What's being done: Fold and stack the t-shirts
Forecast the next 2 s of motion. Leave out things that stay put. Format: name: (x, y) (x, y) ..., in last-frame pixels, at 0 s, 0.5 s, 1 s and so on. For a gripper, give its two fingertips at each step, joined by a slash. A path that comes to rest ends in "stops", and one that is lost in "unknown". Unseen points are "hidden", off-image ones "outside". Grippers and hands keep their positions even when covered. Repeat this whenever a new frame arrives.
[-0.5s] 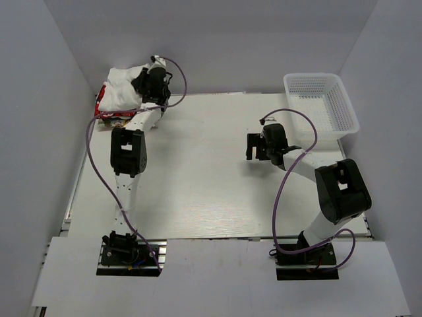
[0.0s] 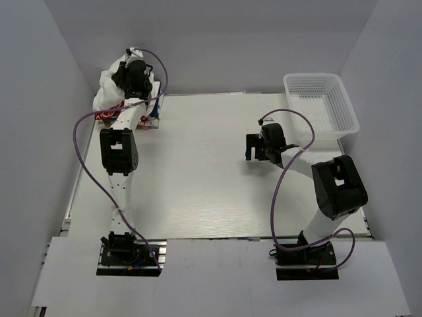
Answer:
robot's left gripper: (114, 77)/(116, 77) (139, 91)/(141, 91) (134, 90)/(150, 88) (145, 80)/(164, 79) (133, 101)/(156, 96)

